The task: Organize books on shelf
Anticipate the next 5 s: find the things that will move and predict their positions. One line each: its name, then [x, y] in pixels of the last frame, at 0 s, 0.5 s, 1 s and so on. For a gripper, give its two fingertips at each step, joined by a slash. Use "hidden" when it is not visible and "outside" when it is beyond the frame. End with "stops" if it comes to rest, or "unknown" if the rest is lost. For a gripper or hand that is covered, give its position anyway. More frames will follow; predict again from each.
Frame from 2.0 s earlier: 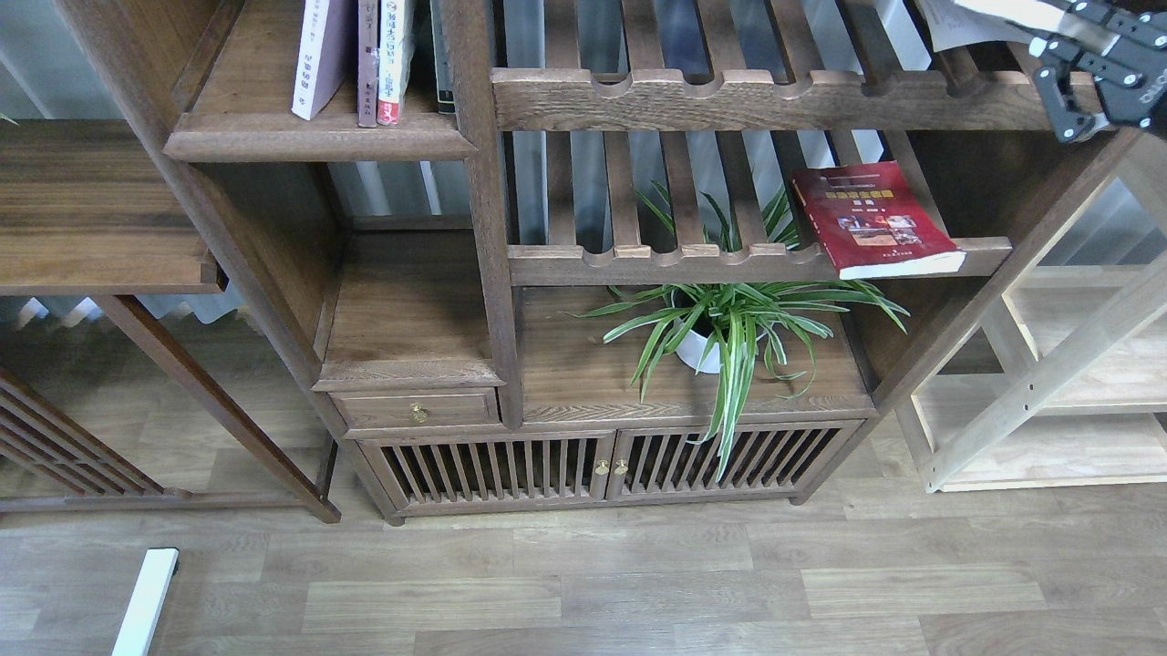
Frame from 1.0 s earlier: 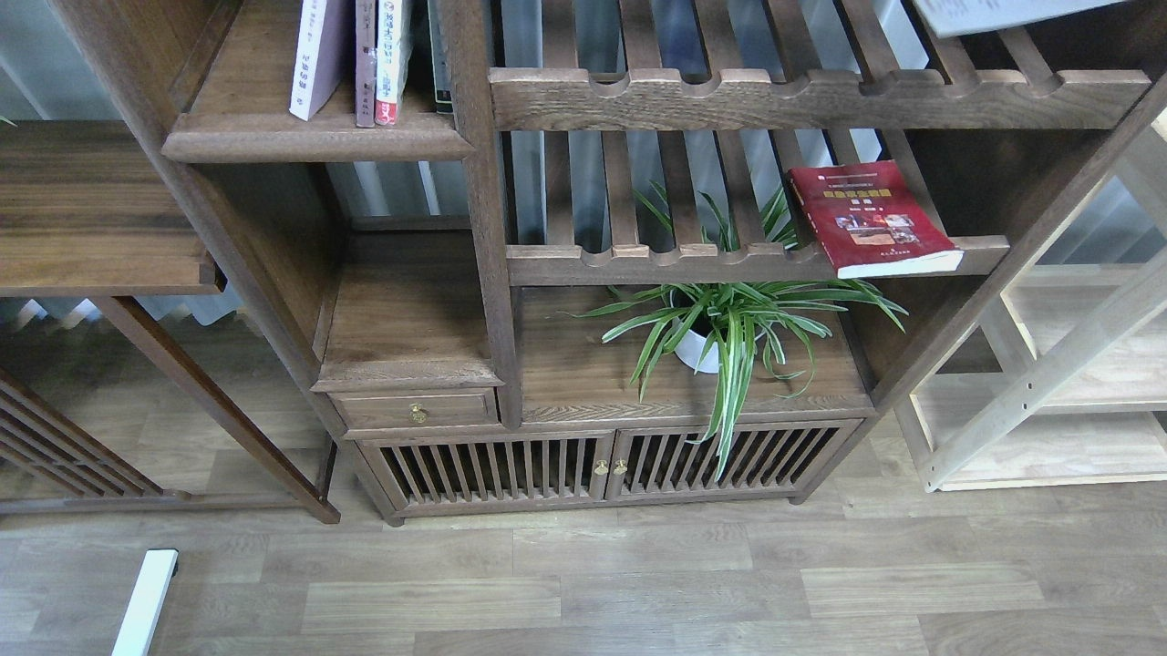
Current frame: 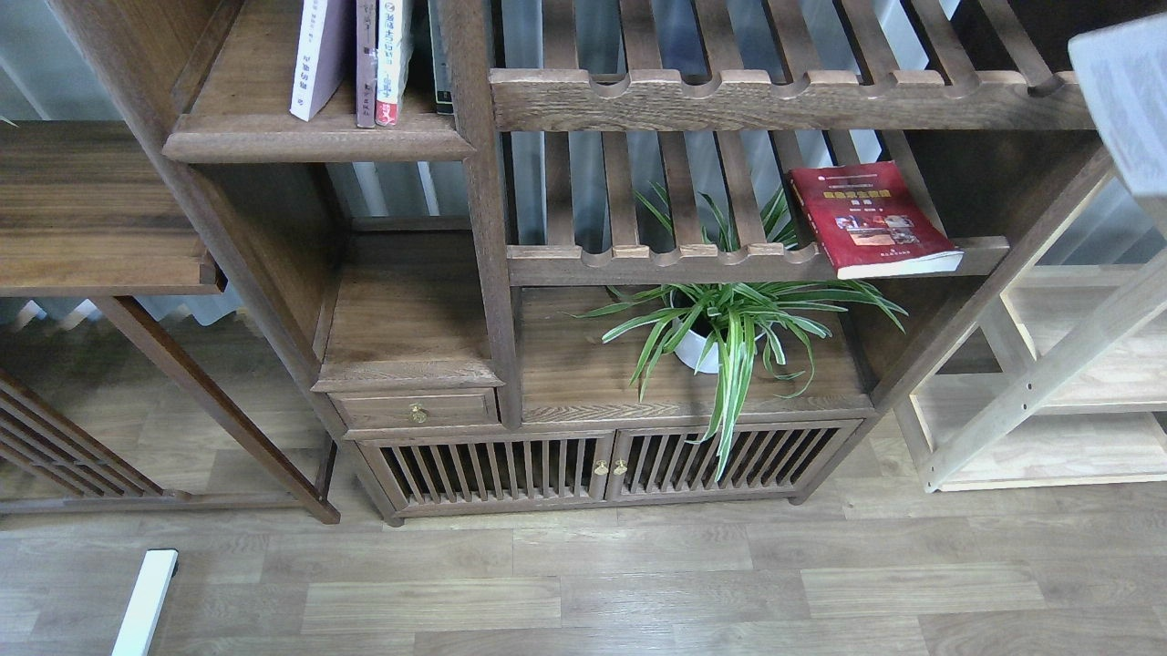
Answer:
white book: [1145, 100] [1119, 292] [1055, 466] [930, 505] [805, 544] [741, 550] [671, 526] [614, 508] [604, 500] [660, 494] [656, 483]
robot's left gripper: outside outside outside outside [394, 603]/outside [443, 564]/[407, 613] [518, 466]/[478, 507] [536, 405]/[489, 436] [566, 411]/[516, 437] [600, 434]/[549, 457] [603, 452]/[551, 471]
robot's right gripper: outside outside [1088, 433]/[1093, 437] [901, 497]/[906, 498] [802, 504]/[806, 505] [753, 505]/[758, 505] [687, 476]/[692, 476] [618, 469]/[622, 468] [621, 453]/[625, 452] [682, 447]/[686, 446] [672, 432]/[676, 431]

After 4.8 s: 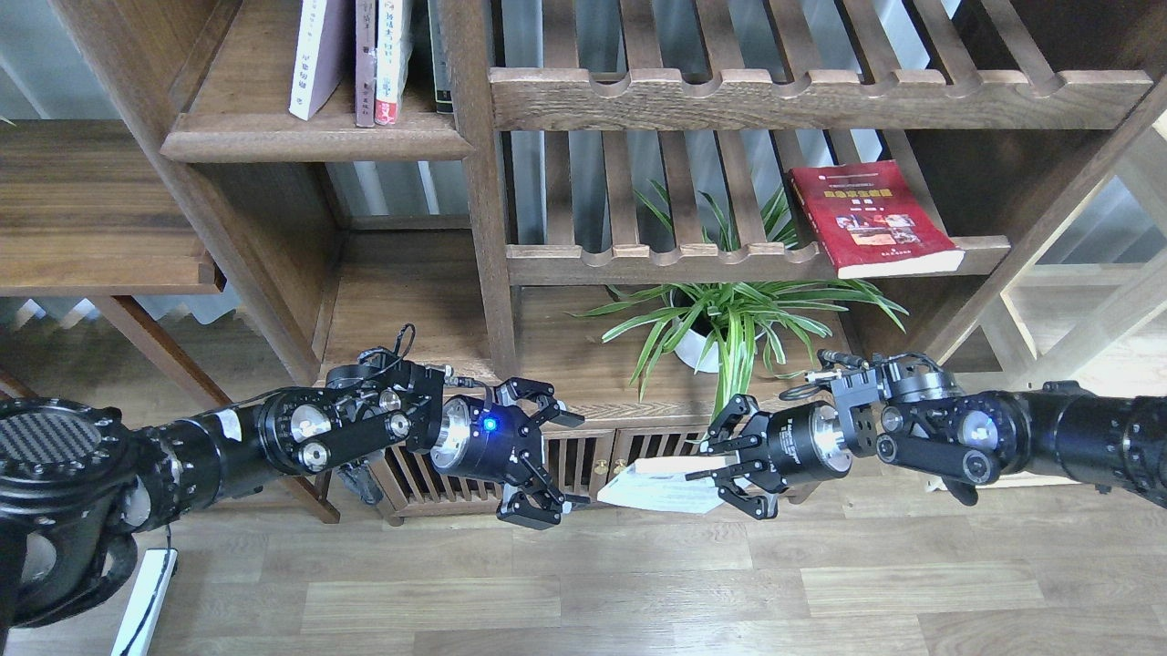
white book: [664, 485] [638, 480] [613, 474] [617, 488] [620, 489] [626, 428] [524, 347] [386, 266] [248, 167] [104, 75] [65, 37]
robot's left gripper: [604, 450]/[552, 470] [600, 455]/[548, 475] [590, 478]/[565, 488] [582, 500]/[582, 500] [581, 504]/[581, 504] [575, 436]/[575, 436] [476, 362]/[476, 362] [358, 300]/[358, 300] [202, 230]/[202, 230] [10, 87]/[10, 87] outside
robot's right gripper: [682, 438]/[687, 438] [644, 422]/[648, 422] [629, 420]/[633, 419] [630, 413]/[635, 412] [642, 383]/[679, 394] [819, 356]/[860, 387] [900, 376]/[941, 415] [946, 404]/[993, 442] [935, 423]/[984, 457] [939, 432]/[989, 466] [945, 439]/[996, 472]

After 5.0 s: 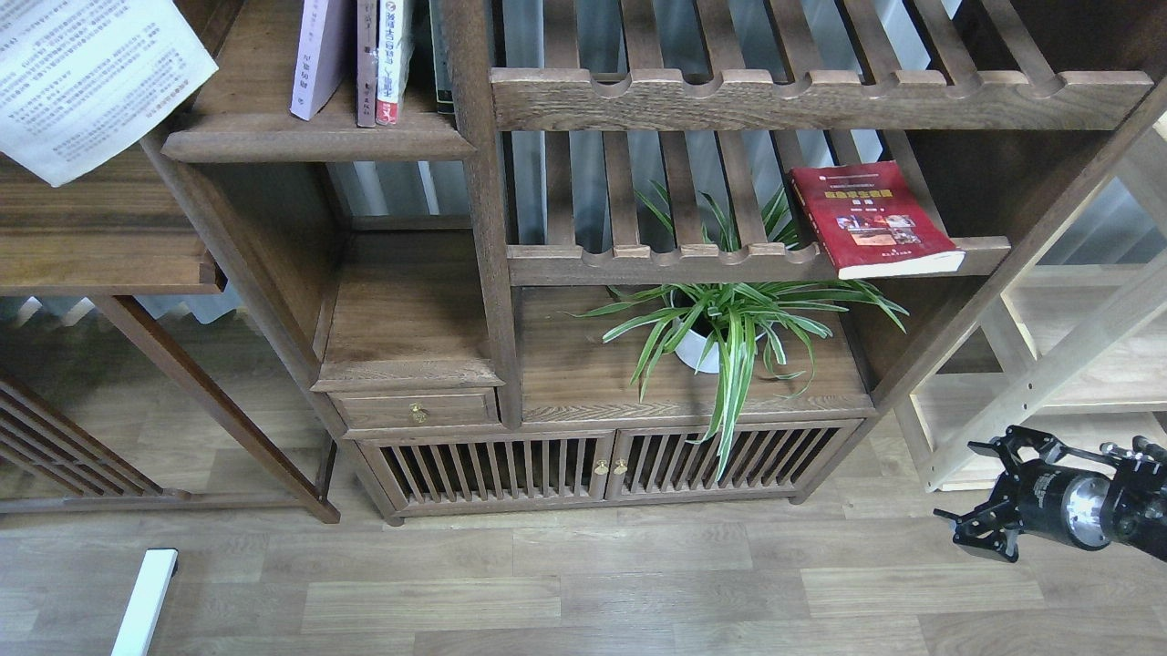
white book: [62, 36] [160, 44] [181, 25] [204, 14] [251, 11] [290, 6] [302, 1] [239, 0] [109, 0] [79, 0] [151, 0]
robot's left gripper: outside [98, 39]/[98, 39] [109, 36]/[109, 36] [121, 11]/[121, 11] [176, 2]/[176, 2] outside outside outside outside outside outside

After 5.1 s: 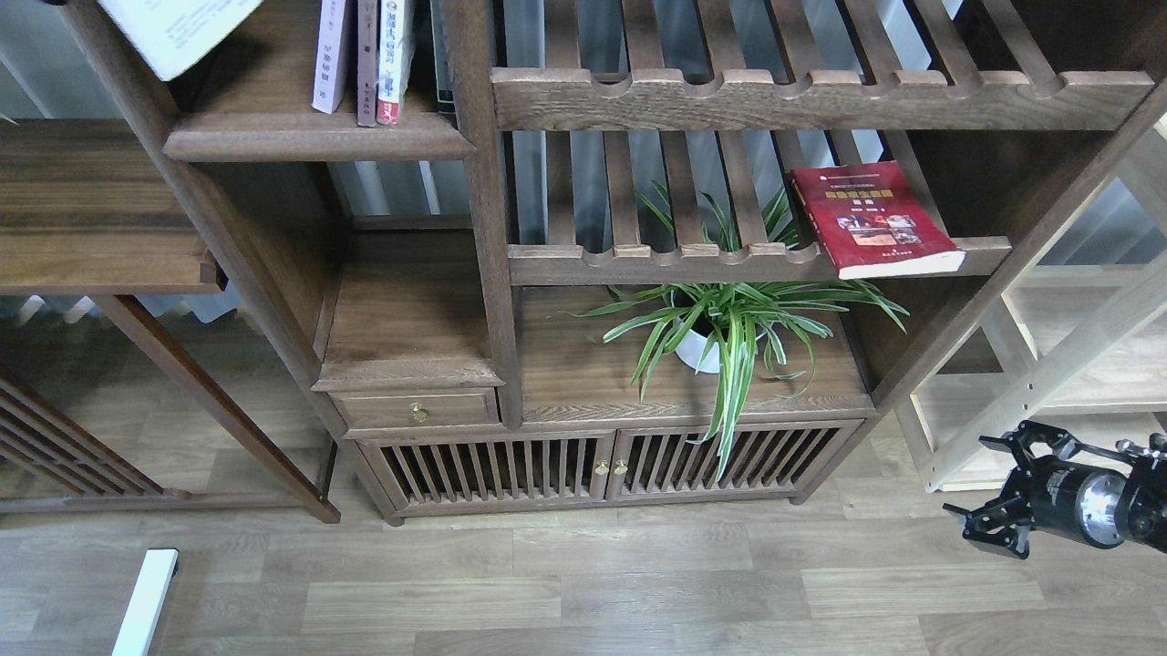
white book: [175, 0] [263, 16] [279, 24] [291, 30] stops
robot's left gripper: outside outside outside outside/[273, 15] outside/[256, 51] outside/[244, 64] [247, 1]/[238, 95] [198, 175]/[181, 261] [158, 278]/[131, 346] [195, 358]/[153, 402] [247, 383]/[204, 422]
robot's right gripper: [955, 432]/[1007, 466] [960, 434]/[1012, 469] [960, 437]/[1012, 472] [963, 437]/[1015, 471] [962, 437]/[1014, 471] [962, 439]/[1014, 473] [964, 443]/[1017, 478] [969, 445]/[1022, 480] [957, 385]/[1012, 409] [926, 376]/[985, 380] [896, 298]/[956, 293]

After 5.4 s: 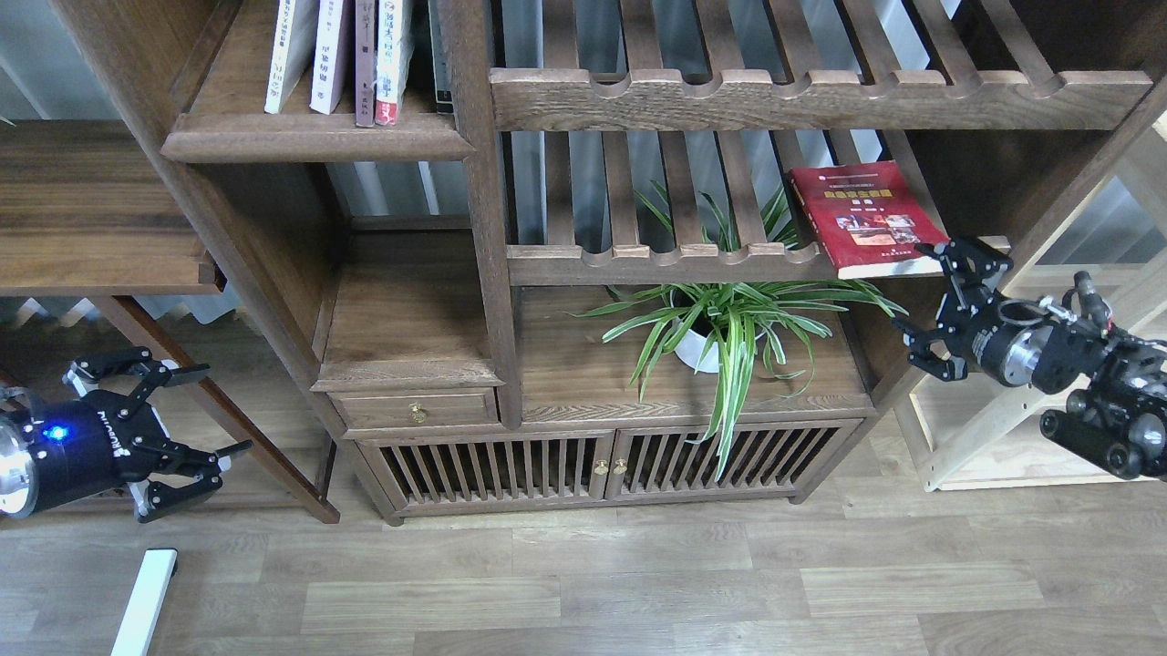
red book: [873, 219] [873, 219] [867, 211] [865, 206] [884, 205] [941, 230] [1004, 255] [1071, 312] [1062, 420] [904, 517] [787, 566]
robot's left gripper: [247, 385]/[203, 425] [253, 380]/[210, 419] [254, 373]/[211, 412] [251, 370]/[208, 409] [250, 368]/[207, 407] [262, 365]/[220, 404] [271, 364]/[230, 403] [294, 352]/[255, 391] [440, 366]/[403, 405] [571, 428]/[534, 474] [642, 498]/[599, 546]
robot's right gripper: [885, 257]/[948, 248] [891, 224]/[944, 215] [898, 205]/[940, 197] [912, 210]/[912, 210] [945, 209]/[945, 209] [1040, 230]/[1040, 230] [1106, 260]/[1106, 260] outside outside [961, 507]/[962, 507] [850, 546]/[850, 546]

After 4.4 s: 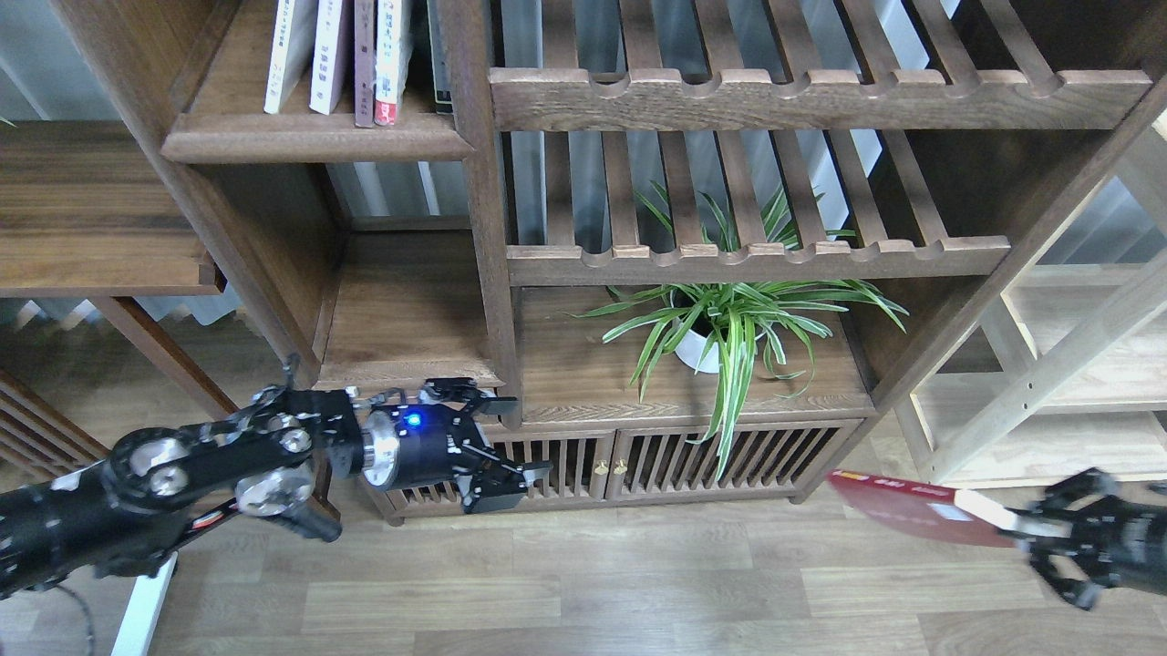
red book: [926, 508] [795, 561] [744, 587] [686, 562] [675, 500] [656, 476] [640, 487] [676, 463] [658, 377] [616, 273] [472, 146]
robot's left gripper: [555, 418]/[519, 463] [633, 484]/[592, 533] [655, 510]/[606, 550] [658, 488]/[603, 517] [657, 489]/[607, 511] [630, 504]/[625, 505] [630, 505]/[630, 505] [648, 475]/[648, 475] [639, 403]/[639, 403] [575, 288]/[575, 288] [425, 165]/[425, 165]
robot's right gripper: [996, 496]/[997, 497] [859, 540]/[860, 540] [811, 555]/[811, 555] [753, 505]/[754, 505] [729, 456]/[730, 456] [711, 407]/[711, 407] [701, 408]/[717, 409] [769, 357]/[808, 385] [930, 345]/[971, 386] [985, 430]/[1033, 473] [968, 453]/[1019, 492]

